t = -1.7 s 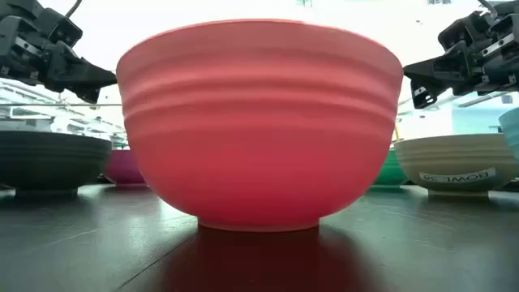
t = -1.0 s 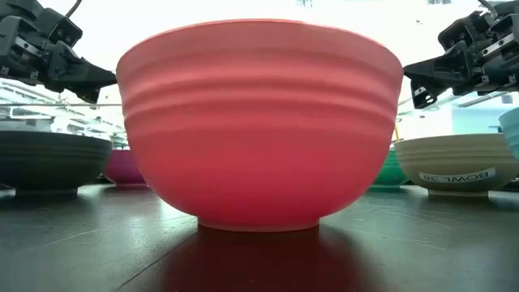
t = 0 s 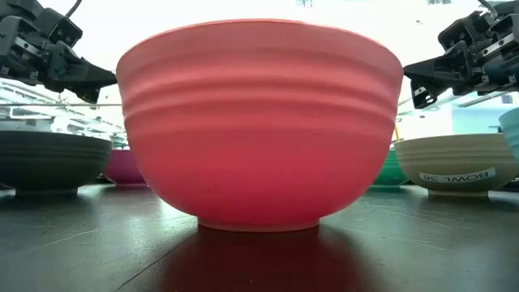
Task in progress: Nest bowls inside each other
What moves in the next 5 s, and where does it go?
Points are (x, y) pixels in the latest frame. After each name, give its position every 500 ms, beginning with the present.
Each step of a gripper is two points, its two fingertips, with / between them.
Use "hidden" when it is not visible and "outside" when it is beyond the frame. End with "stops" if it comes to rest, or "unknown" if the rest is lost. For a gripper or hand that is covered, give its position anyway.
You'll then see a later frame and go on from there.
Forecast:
left gripper: (120, 79)/(120, 80) (120, 79)/(120, 80) (120, 79)/(120, 80) (120, 79)/(120, 80) (120, 79)/(120, 80) (120, 79)/(120, 80) (121, 75)/(121, 77) (121, 69)/(121, 71) (122, 64)/(122, 66) (118, 30)/(118, 33) (117, 9)/(117, 13)
right gripper: (401, 70)/(401, 72) (401, 70)/(401, 72) (401, 70)/(401, 72) (401, 70)/(401, 72) (401, 70)/(401, 72) (401, 70)/(401, 72) (401, 70)/(401, 72) (400, 69)/(400, 72) (400, 69)/(400, 71) (408, 33)/(407, 36) (412, 10)/(411, 14)

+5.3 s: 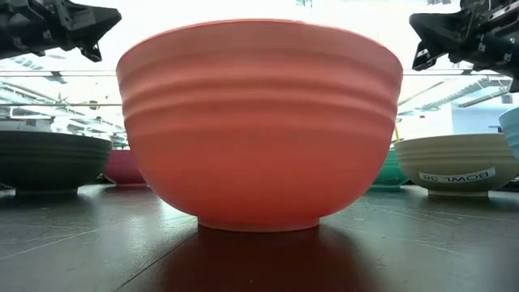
left gripper: (120, 13)/(121, 17) (131, 57)/(131, 59) (133, 56)/(133, 58) (134, 55)/(134, 58) (134, 55)/(134, 58) (134, 55)/(134, 58) (133, 54)/(133, 57) (133, 54)/(133, 56) (131, 52)/(131, 54) stops
right gripper: (410, 16)/(409, 20) (380, 47)/(380, 50) (373, 78)/(373, 80) (378, 107)/(378, 108) (384, 119)/(379, 118) (384, 130)/(370, 128) (379, 137)/(363, 134) (373, 143)/(357, 140) (366, 152)/(351, 149) (362, 156)/(349, 153) (359, 157)/(353, 155)

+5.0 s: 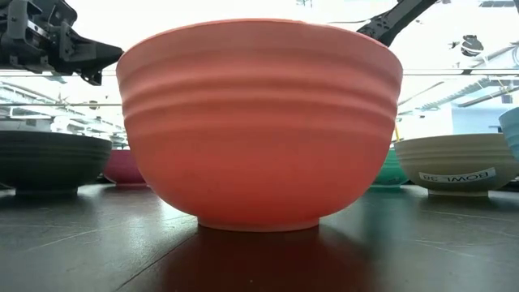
green bowl: (381, 168) (381, 168) (378, 167) hidden hidden hidden (277, 49) hidden hidden hidden hidden
right gripper: (359, 157)/(353, 155) (357, 157)/(354, 156) (354, 155)/(352, 154) (335, 129)/(333, 128) (322, 102)/(319, 102) (308, 72)/(305, 72) (293, 40)/(291, 40) (284, 38)/(282, 38) (276, 43)/(274, 43) (270, 51)/(267, 51) (266, 71)/(264, 71)

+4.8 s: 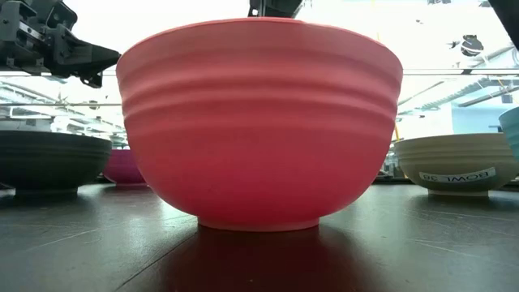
left gripper: (122, 55)/(122, 58) (121, 56)/(121, 58) (121, 57)/(121, 59) (120, 57)/(120, 60) (124, 47)/(124, 49) (134, 20)/(134, 23) (140, 2)/(141, 6) (143, 19)/(143, 21) (144, 62)/(144, 63) (135, 99)/(137, 99) (127, 127)/(133, 127)
right gripper: (266, 59)/(264, 59) (266, 88)/(264, 88) (268, 82)/(262, 83) (270, 76)/(260, 78) (283, 59)/(272, 61) (311, 24)/(306, 24) (337, 13)/(336, 13) (356, 34)/(356, 36) (365, 45)/(365, 47) (368, 48)/(368, 50) (369, 49)/(369, 52)

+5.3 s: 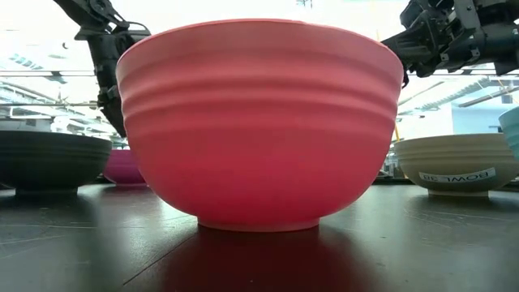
magenta bowl: (131, 167) (131, 167) (131, 167) (130, 165) (129, 161) hidden hidden (241, 41) (242, 41) hidden hidden
left gripper: (122, 137)/(135, 136) (120, 143)/(140, 142) (131, 154)/(144, 152) (136, 154)/(139, 153) (148, 133)/(150, 132) (177, 97)/(180, 96) (207, 68)/(209, 68) (229, 22)/(233, 22) (235, 11)/(239, 11) (241, 32)/(244, 32) (244, 56)/(247, 56)
right gripper: (369, 49)/(369, 51) (369, 49)/(369, 51) (369, 49)/(369, 51) (369, 49)/(369, 51) (370, 51)/(370, 53) (372, 53)/(372, 56) (372, 53)/(372, 55) (371, 53)/(371, 55) (373, 57)/(373, 59) stops

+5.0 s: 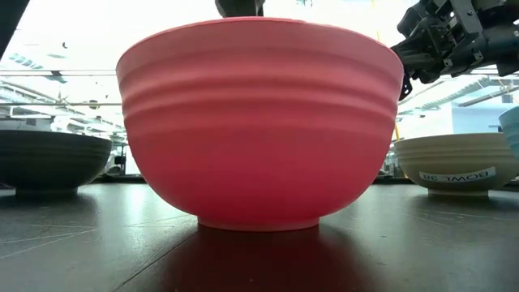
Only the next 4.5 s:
left gripper: (244, 56)/(247, 56) (245, 70)/(249, 70) (244, 81)/(255, 83) (244, 69)/(257, 72) outside outside outside (175, 26)/(174, 29) (160, 42)/(159, 45) (160, 42)/(159, 45)
right gripper: (374, 58)/(374, 61) (375, 66)/(375, 68) (376, 66)/(376, 69) (376, 67)/(376, 69) (376, 67)/(376, 69) (375, 63)/(375, 66) (370, 50)/(370, 52) (372, 58)/(372, 60) (382, 95)/(382, 97) (416, 124)/(413, 124)

